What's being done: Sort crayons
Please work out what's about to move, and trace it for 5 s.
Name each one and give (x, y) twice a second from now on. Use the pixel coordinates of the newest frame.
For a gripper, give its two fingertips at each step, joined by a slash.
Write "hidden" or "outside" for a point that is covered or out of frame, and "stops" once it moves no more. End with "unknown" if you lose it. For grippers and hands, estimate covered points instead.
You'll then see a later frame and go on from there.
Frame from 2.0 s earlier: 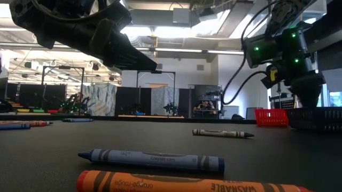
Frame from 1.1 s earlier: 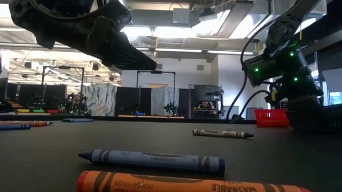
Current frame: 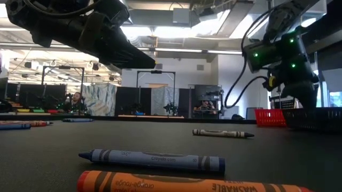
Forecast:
dark blue crayon: hidden (313, 97) (313, 75) hidden hidden hidden hidden hidden hidden hidden hidden
black crayon with gray wrapper: (223, 133) (223, 133) (223, 133) (223, 133) (223, 133) (223, 133) (223, 133) (223, 133) (235, 138) (215, 140) (198, 141)
left gripper: (155, 63)/(153, 67) (155, 62)/(154, 66) (156, 61)/(154, 65) (152, 50)/(150, 53) (149, 46)/(147, 49) (149, 45)/(146, 49) (145, 47)/(145, 53) (140, 49)/(143, 58) stops
right gripper: (312, 115)/(309, 114) (311, 104)/(308, 102) (307, 77)/(304, 75) outside outside outside outside (238, 104)/(235, 101) (220, 134)/(215, 131) (210, 115)/(206, 113) (193, 136)/(190, 128)

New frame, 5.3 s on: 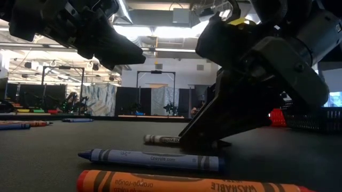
black crayon with gray wrapper: (187, 141) (182, 140) (219, 110) (256, 80) hidden hidden hidden hidden hidden (316, 92) hidden
left gripper: (142, 51)/(145, 60) (142, 51)/(145, 60) (143, 51)/(145, 59) (143, 51)/(145, 59) (144, 51)/(146, 59) (145, 52)/(146, 60) (145, 53)/(146, 61) (147, 54)/(147, 62) (148, 55)/(148, 63) (147, 55)/(148, 63) (144, 52)/(146, 61)
right gripper: (183, 148)/(180, 137) (183, 143)/(181, 137) (221, 114)/(218, 108) (259, 85)/(256, 79) outside outside outside outside outside (314, 96)/(312, 93) (301, 92)/(294, 91)

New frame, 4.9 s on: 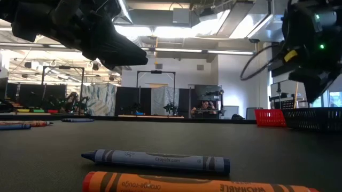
blue crayon: (157, 161) (157, 161) (157, 161) (156, 160) (149, 158) (154, 150) (208, 117) hidden hidden hidden hidden
left gripper: (146, 53)/(147, 62) (133, 45)/(139, 56) (109, 33)/(119, 48) (105, 29)/(116, 43) (106, 28)/(118, 42) (107, 27)/(119, 41) (107, 27)/(119, 41) (110, 29)/(120, 42) (114, 31)/(123, 44) stops
right gripper: (312, 103)/(308, 100) (256, 59)/(242, 65) (200, 69)/(196, 76) (157, 130)/(183, 102) (160, 147)/(169, 128) (174, 154)/(169, 142) (230, 119)/(224, 111) outside outside outside outside

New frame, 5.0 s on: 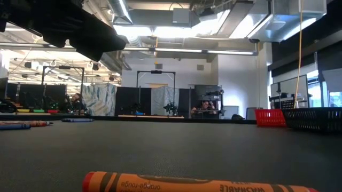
red-orange crayon: (199, 186) (199, 186) (199, 186) (199, 186) (199, 186) (199, 186) (199, 186) (199, 186) (192, 186) (187, 178) (199, 161)
left gripper: (116, 32)/(125, 45) (116, 32)/(125, 45) (116, 30)/(126, 43) (116, 27)/(127, 41) (116, 26)/(127, 41) (110, 20)/(123, 36) (101, 12)/(116, 27) (92, 3)/(109, 19) stops
right gripper: outside outside outside (305, 47)/(282, 46) (286, 65)/(248, 72) (275, 87)/(221, 97) (277, 103)/(216, 110) (279, 119)/(211, 122) (253, 182)/(199, 162) (217, 182)/(198, 164) (222, 164)/(210, 148)

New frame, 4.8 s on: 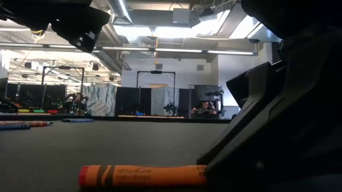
red-orange crayon: (186, 177) (218, 137) (247, 90) (269, 48) (284, 41) (291, 55) (289, 70) (336, 78) (312, 71) (288, 65) (269, 70)
left gripper: (91, 2)/(109, 18) (91, 2)/(109, 18) (92, 2)/(110, 17) (124, 12)/(133, 25) (149, 30)/(150, 41) (156, 39)/(154, 48) (160, 49)/(158, 55) (161, 49)/(158, 55) (159, 45)/(157, 52) (157, 41)/(155, 50) (155, 38)/(155, 48)
right gripper: (209, 180)/(198, 163) (240, 139)/(228, 126) (274, 87)/(265, 81) (286, 46)/(280, 41) (295, 39)/(291, 35) (298, 54)/(295, 51) (293, 70)/(290, 67) outside outside (285, 60)/(282, 58) (273, 70)/(270, 67)

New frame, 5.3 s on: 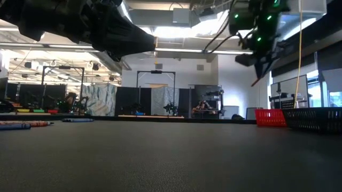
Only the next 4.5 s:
red-orange crayon: (260, 78) (266, 94) hidden hidden hidden hidden hidden hidden hidden hidden
left gripper: (154, 37)/(154, 47) (153, 37)/(154, 47) (152, 49)/(151, 57) (150, 61)/(149, 67) (144, 72)/(142, 76) (120, 80)/(117, 82) (96, 88)/(91, 89) (88, 103)/(83, 102) (82, 118)/(79, 116) (83, 122)/(81, 121)
right gripper: (261, 79)/(259, 77) (266, 96)/(264, 94) (245, 92)/(243, 90) (225, 88)/(222, 86) (207, 85)/(204, 83) (202, 90)/(199, 87) (197, 94)/(194, 91) (193, 100)/(191, 96) stops

